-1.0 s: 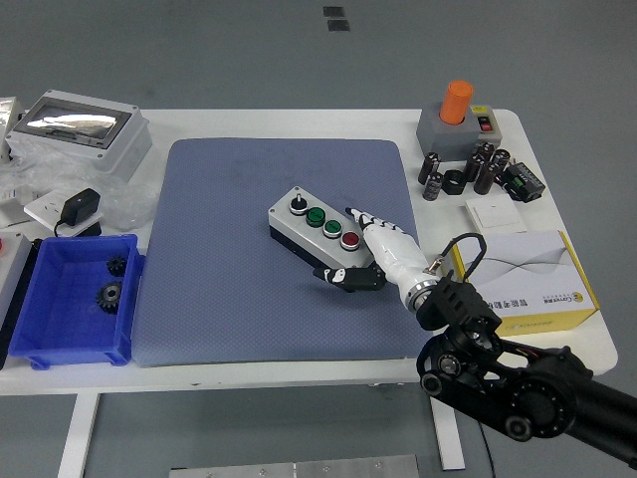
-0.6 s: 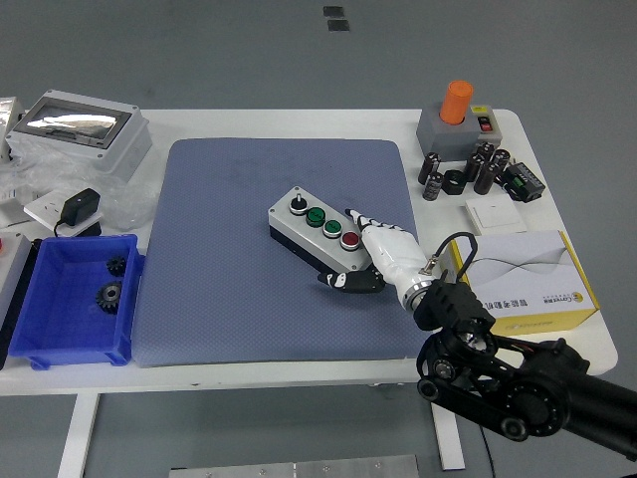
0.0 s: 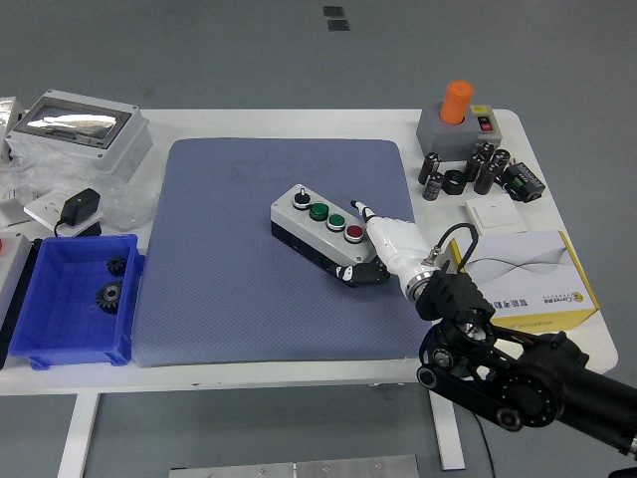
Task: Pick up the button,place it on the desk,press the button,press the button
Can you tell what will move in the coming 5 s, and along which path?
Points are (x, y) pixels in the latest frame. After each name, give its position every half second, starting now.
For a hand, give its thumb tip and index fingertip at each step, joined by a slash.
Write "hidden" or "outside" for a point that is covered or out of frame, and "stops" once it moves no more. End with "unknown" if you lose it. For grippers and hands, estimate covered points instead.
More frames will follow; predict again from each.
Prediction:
grey button control box: (323, 231) (317, 232) (289, 232) (269, 262) (265, 272) (270, 275) (269, 276) (273, 271) stops
white five-fingered robot hand: (327, 269)/(352, 203) (323, 270)/(345, 214) (304, 269)/(317, 207) (294, 293)/(292, 231) (292, 302)/(285, 239) (298, 305)/(290, 243) (298, 305)/(288, 244) (301, 301)/(286, 232) (318, 284)/(303, 210) (353, 254)/(342, 176) (342, 262)/(326, 217)

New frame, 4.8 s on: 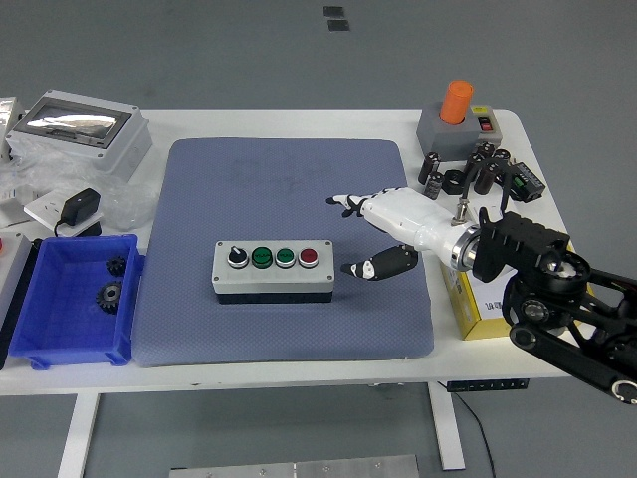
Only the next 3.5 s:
white five-fingered robot hand: (341, 268)/(327, 200) (342, 254)/(324, 241) (320, 260)/(301, 248) (311, 265)/(292, 253) (305, 255)/(284, 245) (339, 213)/(324, 197) (401, 168)/(402, 141) (448, 173)/(468, 141)

